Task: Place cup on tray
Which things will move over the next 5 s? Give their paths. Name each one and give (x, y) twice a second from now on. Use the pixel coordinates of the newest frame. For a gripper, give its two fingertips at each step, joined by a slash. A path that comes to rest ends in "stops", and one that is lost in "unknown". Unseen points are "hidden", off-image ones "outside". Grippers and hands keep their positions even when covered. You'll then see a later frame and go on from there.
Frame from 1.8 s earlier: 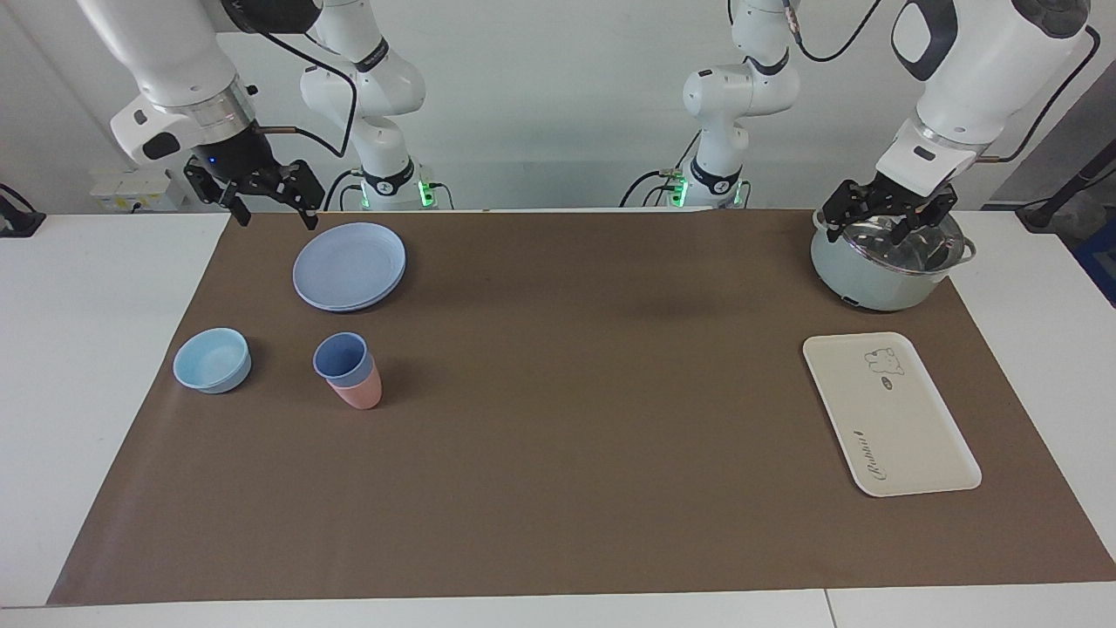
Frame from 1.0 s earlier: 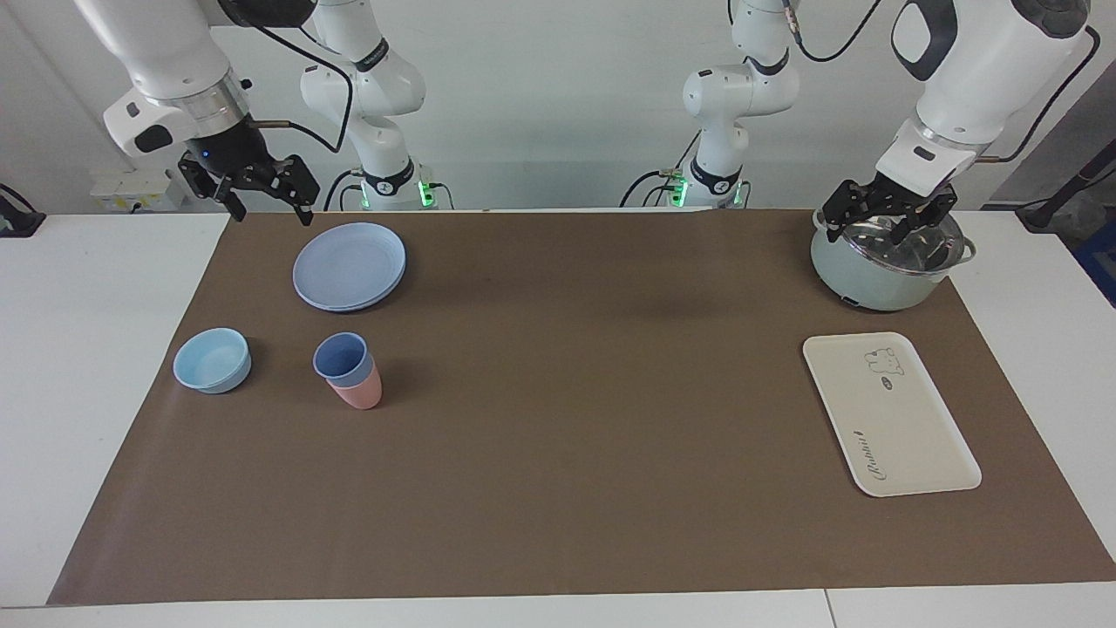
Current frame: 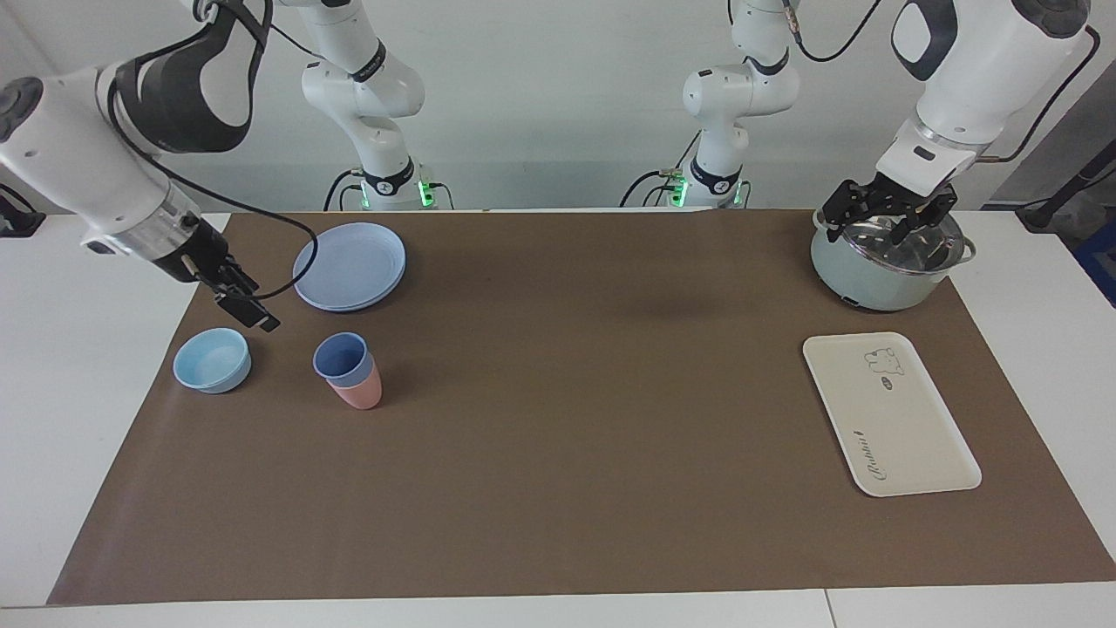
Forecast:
blue cup: (347, 368) (347, 368) (347, 368) (347, 368) (350, 369) (360, 369) (391, 354) (458, 324) (529, 306) (568, 297) (587, 292)
pink cup: (352, 379) (352, 379) (352, 379) (352, 379) (355, 379) (364, 378) (392, 366) (455, 339) (524, 322) (562, 314) (580, 311)
robot's right gripper: (253, 291)/(273, 324) (290, 347)/(298, 387) (294, 372)/(297, 415) (325, 384)/(327, 426) (349, 379)/(350, 421) (372, 369)/(374, 410) (402, 361)/(406, 396) (459, 333)/(463, 370) (530, 317)/(529, 357) (574, 307)/(572, 346) (590, 304)/(587, 343)

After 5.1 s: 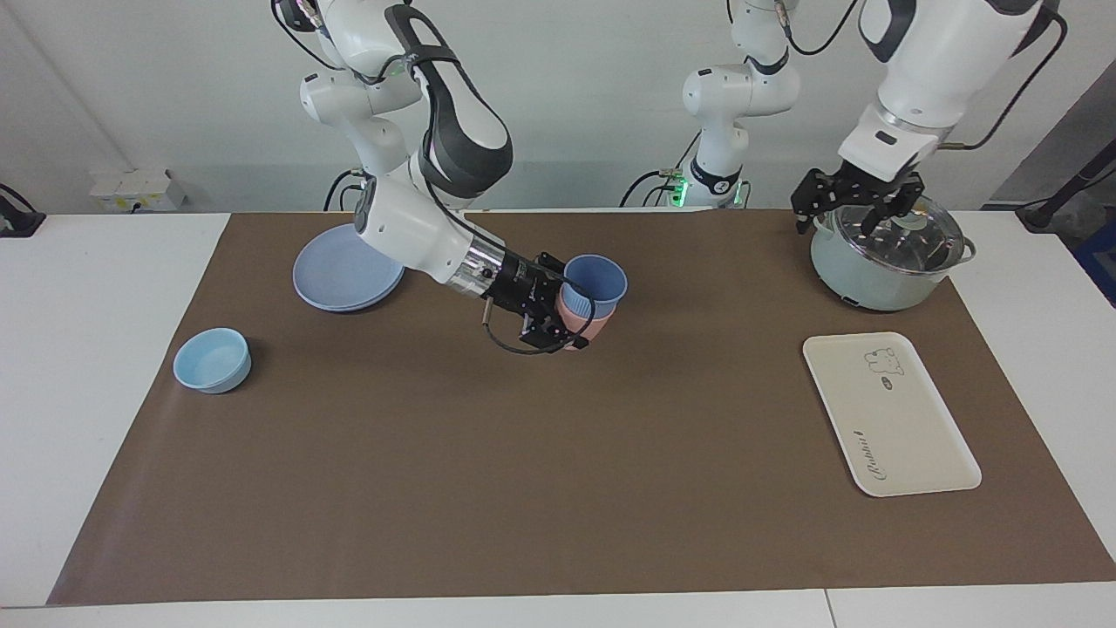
blue cup: (589, 291) (589, 291) (589, 291) (589, 293) (592, 289) (641, 269) (784, 301) (881, 329) (889, 360) (891, 375) (889, 377)
pink cup: (582, 310) (582, 310) (582, 310) (582, 311) (579, 314) (562, 326) (473, 348) (406, 365) (372, 376) (356, 380) (350, 380)
robot's left gripper: (794, 227)/(854, 228) (655, 228)/(705, 228) (617, 275)/(660, 273) (594, 300)/(614, 298) (612, 292)/(615, 292) (665, 262)/(667, 261) (839, 287)/(841, 287) (952, 358)/(954, 358) (933, 369)/(935, 368) (910, 372)/(927, 369) (899, 362)/(944, 358)
robot's right gripper: (590, 303)/(587, 343) (590, 304)/(586, 343) (590, 304)/(586, 344) (589, 305)/(585, 344) (587, 308)/(582, 347) (571, 318)/(564, 358) (483, 348)/(466, 391) (392, 364)/(379, 405) (379, 372)/(368, 409) (375, 371)/(364, 407) (370, 370)/(355, 412)

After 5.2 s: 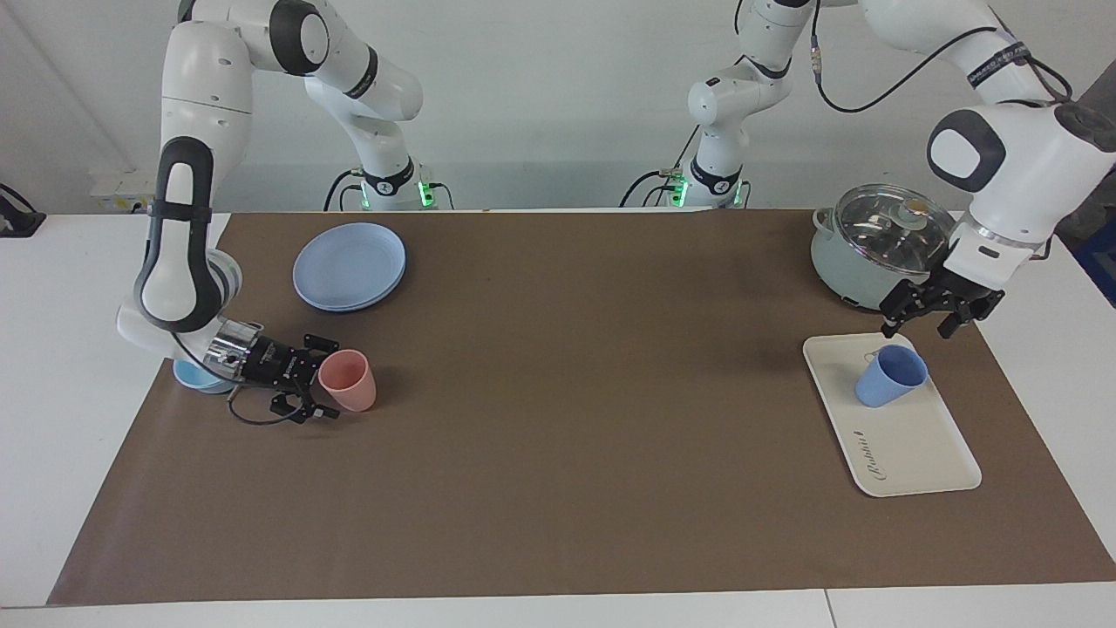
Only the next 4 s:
robot's left gripper: (887, 327)/(943, 327) (836, 269)/(896, 273) (829, 257)/(888, 259) (833, 223)/(894, 226) (837, 222)/(898, 225) (826, 237)/(885, 241) stops
robot's right gripper: (356, 373)/(339, 415) (307, 352)/(305, 387) (297, 322)/(327, 338) (318, 303)/(371, 305) (279, 252)/(340, 253) (266, 234)/(329, 237) (271, 241)/(334, 242) stops

